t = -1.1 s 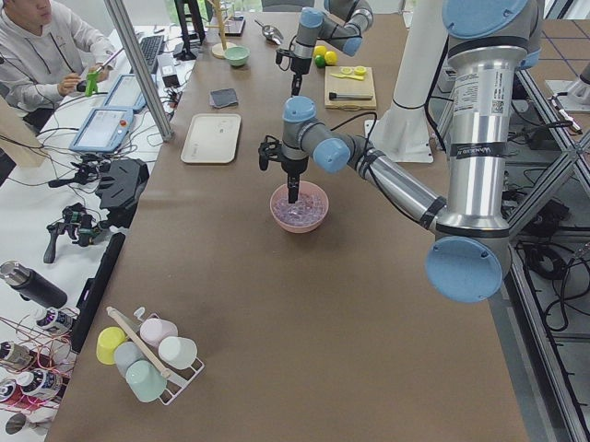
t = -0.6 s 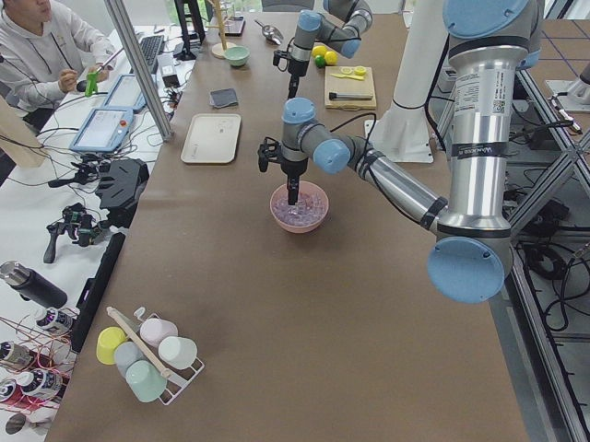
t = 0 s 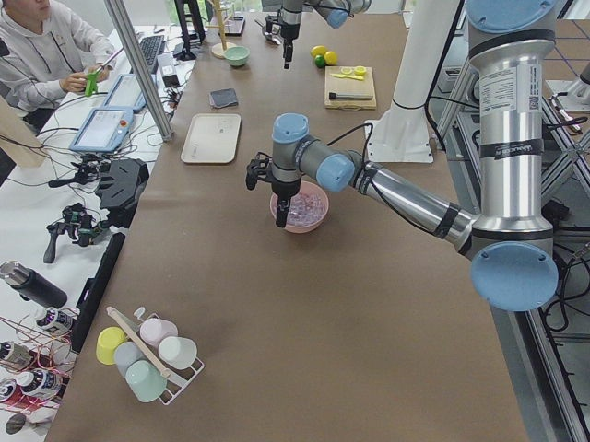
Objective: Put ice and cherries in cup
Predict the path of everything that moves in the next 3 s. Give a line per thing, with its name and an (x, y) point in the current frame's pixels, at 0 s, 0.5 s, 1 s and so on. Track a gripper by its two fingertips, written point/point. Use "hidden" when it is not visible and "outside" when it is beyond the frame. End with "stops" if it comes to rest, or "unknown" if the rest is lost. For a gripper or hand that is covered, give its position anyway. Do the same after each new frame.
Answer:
robot's left gripper: (282, 227)/(286, 204) (289, 263)/(296, 235) (301, 298)/(305, 267) (300, 306)/(303, 274) stops
robot's right gripper: (287, 68)/(285, 58) (287, 39)/(282, 29) (293, 17)/(287, 9) (300, 11)/(294, 5) stops

